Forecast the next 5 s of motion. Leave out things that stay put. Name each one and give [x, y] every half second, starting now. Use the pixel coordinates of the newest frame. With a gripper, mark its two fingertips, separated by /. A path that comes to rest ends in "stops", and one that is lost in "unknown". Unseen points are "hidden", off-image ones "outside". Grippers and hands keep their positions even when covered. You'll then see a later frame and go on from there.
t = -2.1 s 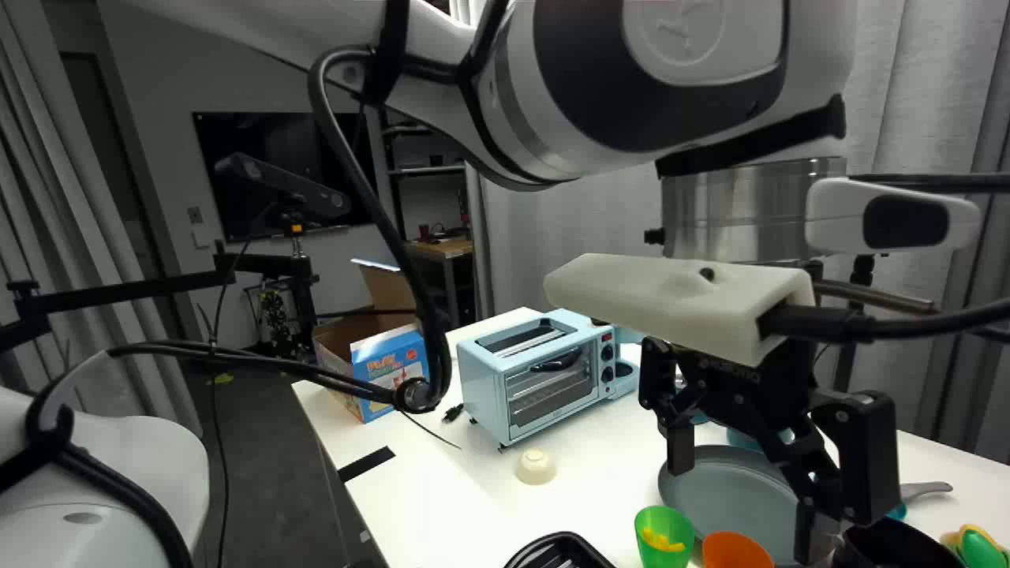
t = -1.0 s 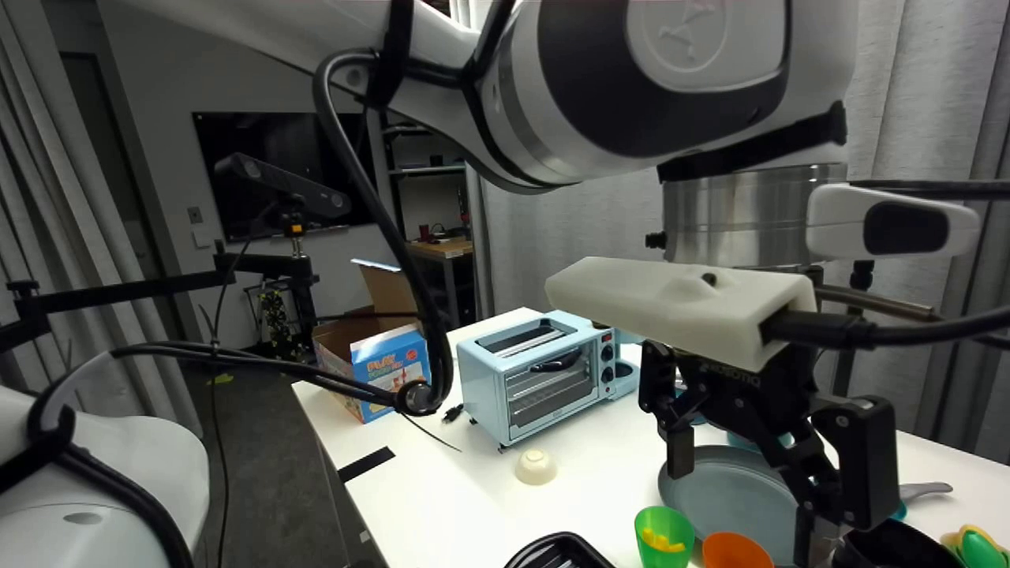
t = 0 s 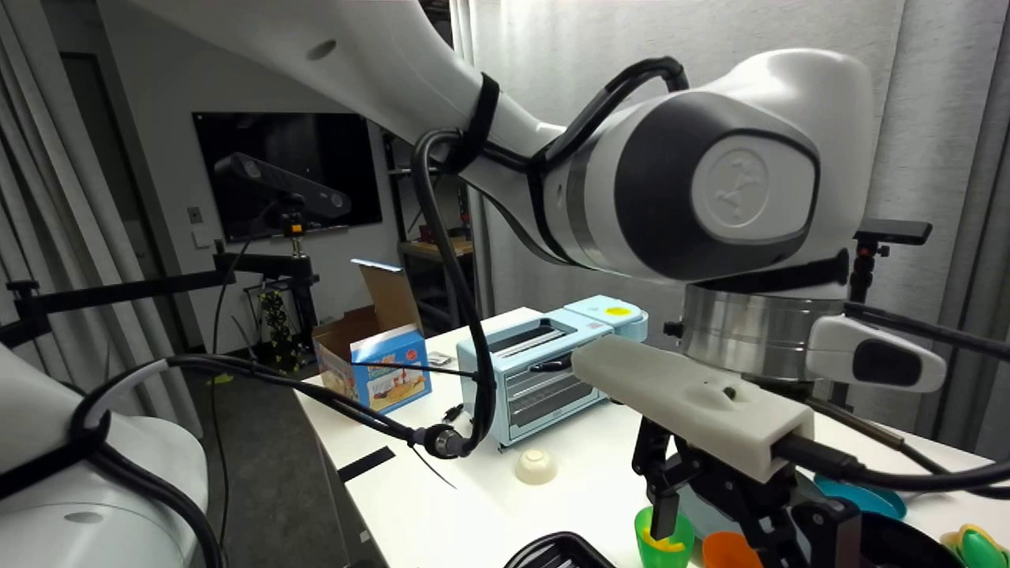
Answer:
gripper: outside/[668, 543] outside/[617, 546] outside/[610, 539] outside/[634, 559] outside outside outside outside outside outside outside

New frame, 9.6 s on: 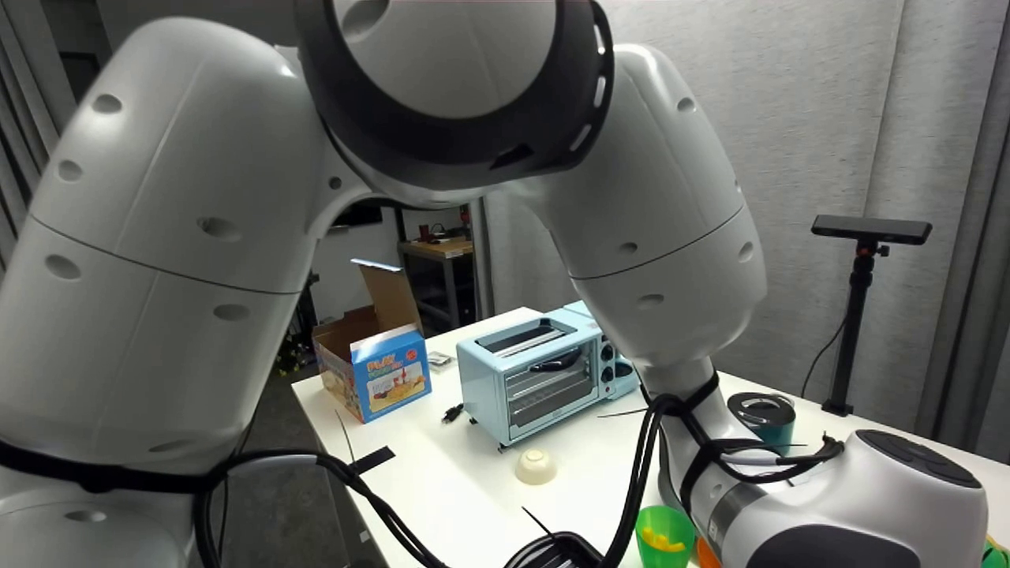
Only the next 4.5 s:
gripper: outside outside outside outside outside outside outside outside outside/[600, 543] outside/[592, 527]

